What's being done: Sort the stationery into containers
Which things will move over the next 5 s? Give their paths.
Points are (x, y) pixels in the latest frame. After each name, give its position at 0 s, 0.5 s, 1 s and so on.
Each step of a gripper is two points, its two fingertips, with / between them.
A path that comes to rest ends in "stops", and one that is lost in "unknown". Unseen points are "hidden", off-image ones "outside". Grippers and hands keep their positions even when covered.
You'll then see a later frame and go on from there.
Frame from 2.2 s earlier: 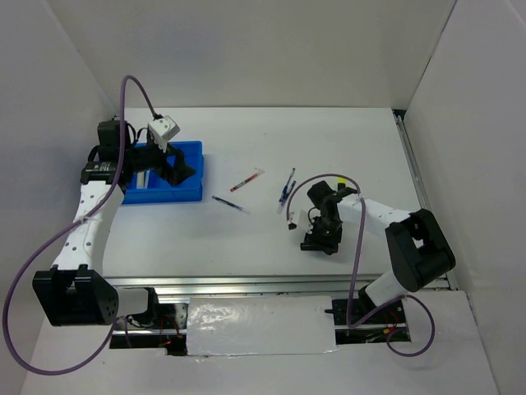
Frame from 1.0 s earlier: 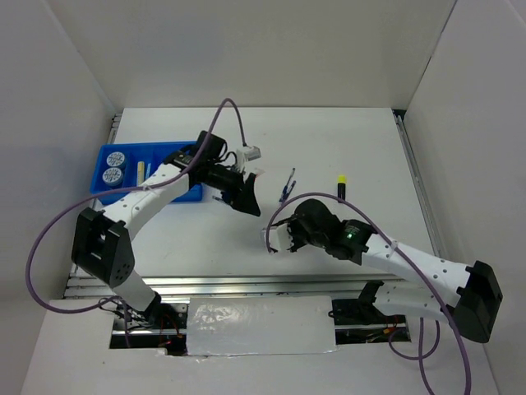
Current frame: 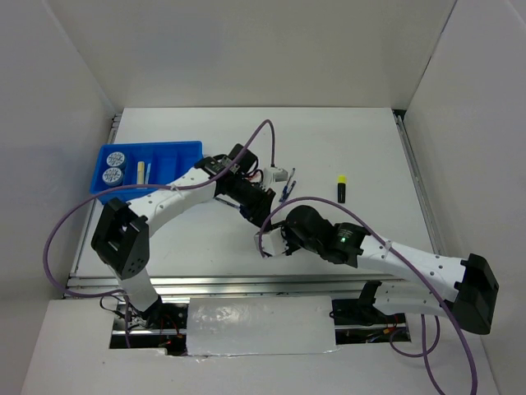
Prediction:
yellow-capped black highlighter: (341, 189) (341, 189) (341, 189) (341, 189) (341, 189) (341, 189) (341, 190) (339, 193) (324, 190) (287, 172) (269, 177)
robot's left gripper: (269, 229)/(270, 230) (224, 199)/(226, 199) (169, 157)/(172, 157) (155, 164)/(159, 164) (151, 167)/(167, 164) (158, 134)/(175, 134) (173, 141)/(191, 143) (173, 145)/(192, 147) (192, 167)/(207, 168) (250, 182)/(263, 186) (261, 183)/(273, 186)
robot's right gripper: (291, 225)/(289, 217) (310, 200)/(319, 174) (331, 190)/(351, 182) (338, 185)/(356, 185) (334, 183)/(349, 184) (339, 182)/(348, 183) (333, 182)/(342, 182) (332, 189)/(341, 188) (320, 191)/(326, 191) (280, 162)/(286, 163) (265, 169)/(271, 171)

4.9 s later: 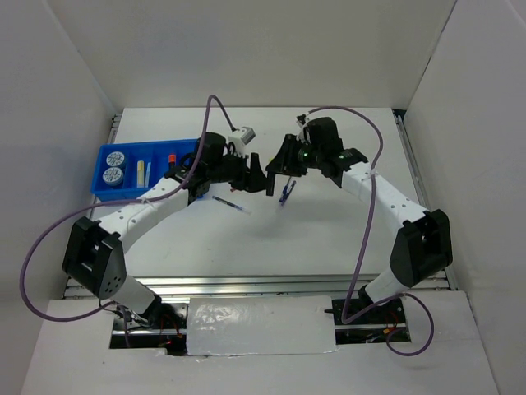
yellow-capped black highlighter: (271, 177) (260, 175) (190, 153) (164, 160) (161, 171) stops
robot's left gripper: (260, 181)/(272, 185) (264, 185)/(267, 186) (182, 159)/(186, 159) (153, 160)/(159, 160) (158, 163)/(167, 162) (178, 152)/(193, 158) (173, 154)/(189, 161) (173, 158)/(190, 164) (176, 160)/(190, 165) (218, 184)/(227, 191) (240, 222)/(245, 229)
robot's right gripper: (267, 169)/(273, 170) (260, 168)/(271, 173) (285, 152)/(300, 158) (284, 160)/(299, 164) (283, 163)/(298, 167) (263, 202)/(271, 198) (237, 210)/(243, 203) (241, 211)/(245, 206) (257, 220)/(257, 220) (265, 215)/(265, 215) (263, 218)/(263, 218)

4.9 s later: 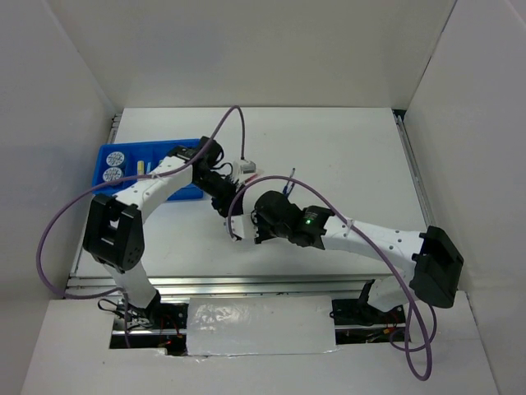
blue pen with clear cap: hidden (228, 193) (213, 180) (190, 155) (189, 163) (188, 168) (184, 170) hidden hidden hidden (184, 170)
red pen with clear cap: (247, 180) (247, 180) (247, 180) (247, 180) (247, 180) (247, 180) (247, 180) (247, 180) (245, 178) (237, 168) (220, 148)
robot's left gripper: (239, 217)/(244, 224) (241, 229)/(241, 230) (215, 198)/(217, 199) (187, 163)/(189, 163) (182, 162)/(186, 161) (184, 164)/(189, 163) (230, 150)/(236, 154) (237, 173)/(246, 179) (238, 179)/(245, 185) (241, 185)/(243, 186) (217, 155)/(219, 155)
robot's right gripper: (263, 219)/(263, 219) (262, 220)/(261, 213) (276, 194)/(283, 175) (287, 180)/(300, 163) (287, 183)/(301, 166) (287, 184)/(301, 168) (296, 187)/(312, 176) (309, 184)/(326, 177) (310, 185)/(327, 180) stops

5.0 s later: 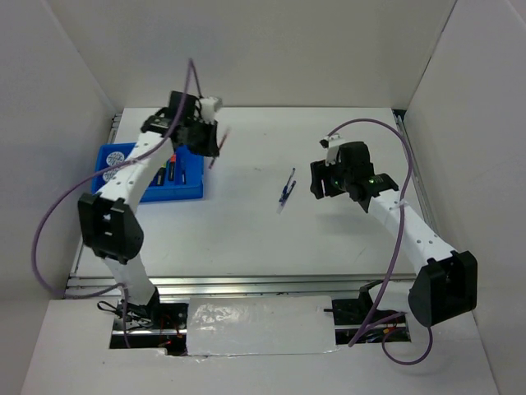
red pen with clear cap: (219, 148) (182, 151) (185, 158) (194, 169) stops
blue ballpoint pen: (287, 185) (287, 185) (287, 185) (287, 185) (287, 185) (287, 185) (284, 185) (273, 185) (270, 186) (269, 186) (264, 193)
robot's left gripper: (217, 155)/(219, 155) (180, 158)/(182, 158) (182, 165)/(184, 165) (182, 163)/(189, 162) (183, 144)/(194, 144) (182, 142)/(195, 142) (183, 142)/(195, 142) (183, 143)/(195, 143) (177, 149)/(188, 148) (176, 150)/(187, 149) (165, 154)/(180, 157)
robot's right gripper: (311, 189)/(327, 183) (309, 190)/(325, 184) (306, 193)/(323, 187) (296, 200)/(309, 190) (281, 178)/(292, 174) (287, 177)/(297, 176) (283, 177)/(290, 176) (265, 180)/(271, 179) (263, 183)/(269, 181) (266, 188)/(271, 186) (264, 194)/(264, 194)

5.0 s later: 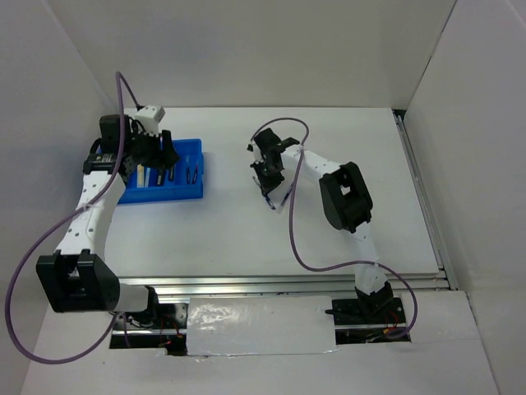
blue ballpoint pen: (264, 193) (235, 203) (241, 229) (241, 234) (240, 236) (241, 237) (228, 220) (184, 162) (177, 161) (181, 166) (188, 168)
robot's left gripper: (165, 154)/(180, 157) (193, 184)/(197, 203) (209, 213)/(206, 225) (219, 216)/(214, 230) (222, 221)/(219, 229) (221, 228)/(220, 230) (222, 229)/(222, 232) (177, 167)/(179, 167) (176, 171)/(178, 171) (178, 172)/(186, 170) (181, 162)/(191, 160)
robot's right gripper: (264, 194)/(264, 194) (235, 202)/(235, 202) (239, 231)/(239, 231) (239, 234)/(239, 234) (237, 236)/(237, 236) (237, 237)/(238, 236) (271, 179)/(278, 178) (307, 171)/(318, 172) (304, 179)/(315, 180) (295, 187)/(309, 185) (279, 196)/(293, 194)

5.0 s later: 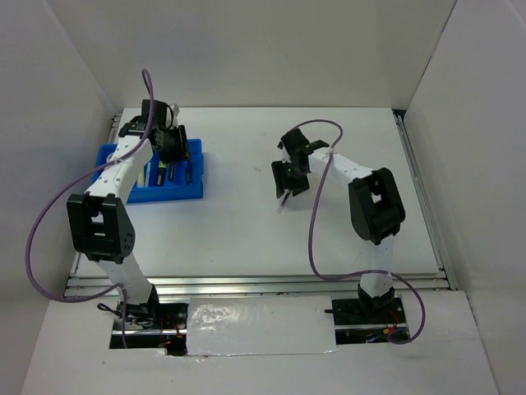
dark pen with clear cap: (287, 197) (287, 197) (285, 197) (283, 205) (264, 215) (251, 235) (251, 235) (251, 235) (228, 198) (187, 145) (184, 160)
robot's left gripper: (181, 162)/(191, 159) (175, 152)/(186, 150) (172, 153)/(183, 151) (186, 163)/(194, 168) (225, 211)/(223, 227) (234, 218)/(230, 231) (236, 226)/(235, 231) (235, 227)/(235, 230) (217, 205)/(218, 206) (181, 157)/(183, 157) (181, 172)/(183, 171)
robot's right gripper: (279, 196)/(293, 194) (277, 197)/(289, 195) (281, 198)/(286, 196) (285, 209)/(285, 209) (264, 217)/(264, 217) (256, 238)/(256, 238) (253, 237)/(253, 237) (251, 227)/(253, 224) (304, 146)/(316, 147) (299, 162)/(311, 165) (299, 163)/(312, 165)

